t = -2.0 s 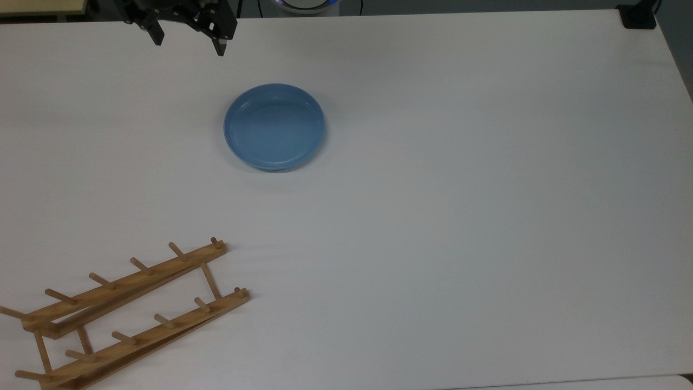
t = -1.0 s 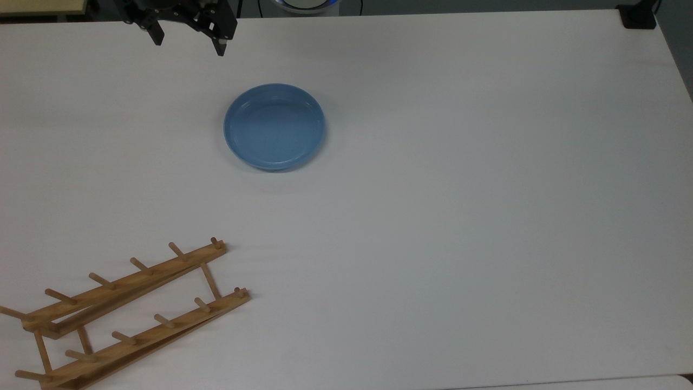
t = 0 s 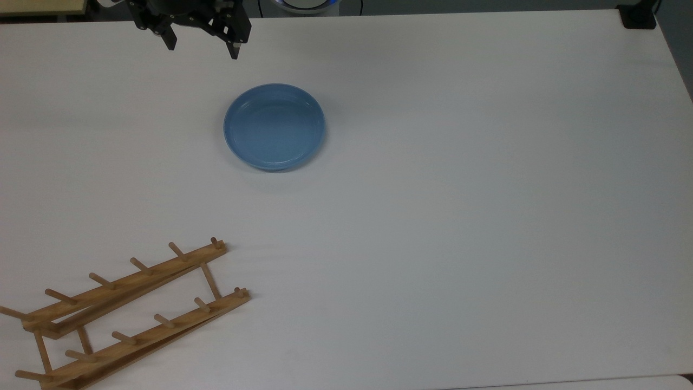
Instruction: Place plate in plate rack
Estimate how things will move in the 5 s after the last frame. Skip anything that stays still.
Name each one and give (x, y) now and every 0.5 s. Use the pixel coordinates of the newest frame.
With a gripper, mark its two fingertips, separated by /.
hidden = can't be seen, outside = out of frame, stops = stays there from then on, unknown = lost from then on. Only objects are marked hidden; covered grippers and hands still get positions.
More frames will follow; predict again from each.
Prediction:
blue plate: (274, 127) (274, 127) (274, 127) (274, 127) (274, 127) (274, 127) (274, 127) (275, 127) (281, 132) (280, 153) (262, 187)
gripper: (176, 45)/(234, 54) (168, 38)/(227, 47) (173, 40)/(232, 49) (180, 55)/(239, 63) (195, 83)/(252, 84) (204, 118)/(248, 110) (213, 132)/(249, 124) (216, 147)/(248, 139) (238, 148)/(243, 146) (237, 148)/(242, 147) (213, 174)/(216, 173)

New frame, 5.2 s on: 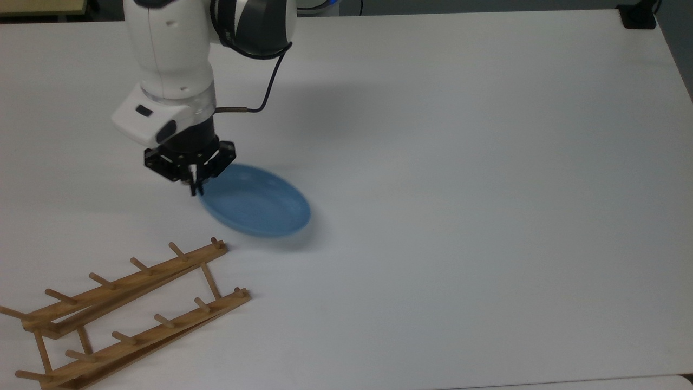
blue plate: (254, 200) (218, 242) (152, 240) (89, 235) (75, 246) (85, 264) (116, 279) (130, 288) stops
gripper: (195, 193)/(198, 192) (155, 216)/(159, 217) (98, 199)/(101, 201) (37, 178)/(41, 180) (26, 186)/(30, 188) (38, 208)/(41, 210) (71, 227)/(75, 229) (80, 233)/(102, 245) (67, 218)/(122, 250) (111, 213)/(165, 250) (214, 150)/(263, 181)

